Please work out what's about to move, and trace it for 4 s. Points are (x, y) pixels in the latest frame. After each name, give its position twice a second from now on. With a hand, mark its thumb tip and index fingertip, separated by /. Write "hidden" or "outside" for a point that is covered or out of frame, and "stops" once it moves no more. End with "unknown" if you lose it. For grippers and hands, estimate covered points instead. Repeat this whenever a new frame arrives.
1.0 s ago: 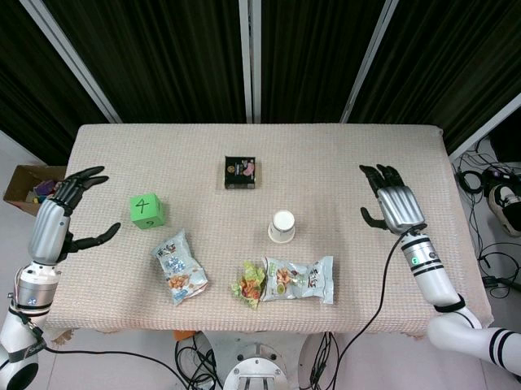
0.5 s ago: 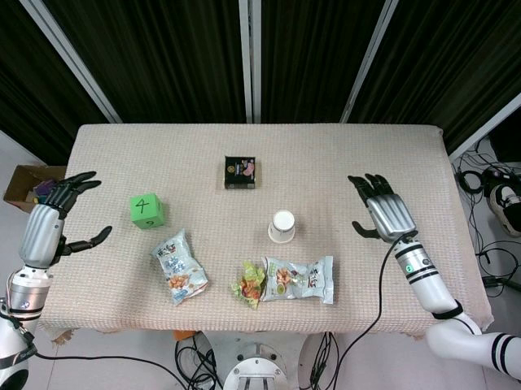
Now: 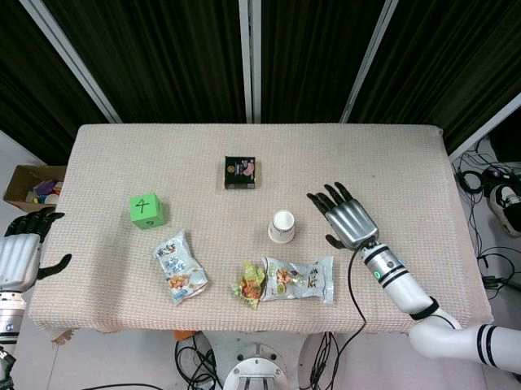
white paper cup: (282, 226) (282, 226) (282, 226) (280, 226) (286, 223) (317, 220) (321, 224) (311, 227) (311, 227)
left robot hand: (70, 255)/(64, 214) (69, 262)/(64, 221) (68, 262)/(61, 222) (66, 262)/(59, 223) (66, 263)/(60, 223) (70, 264)/(64, 224) (70, 266)/(64, 226) stops
right robot hand: (327, 236)/(308, 194) (291, 230)/(275, 209) (287, 228)/(272, 210) (286, 227)/(272, 209) (295, 224)/(281, 205) (328, 224)/(317, 201) (332, 228)/(322, 204) (322, 233)/(309, 206) (322, 234)/(305, 202)

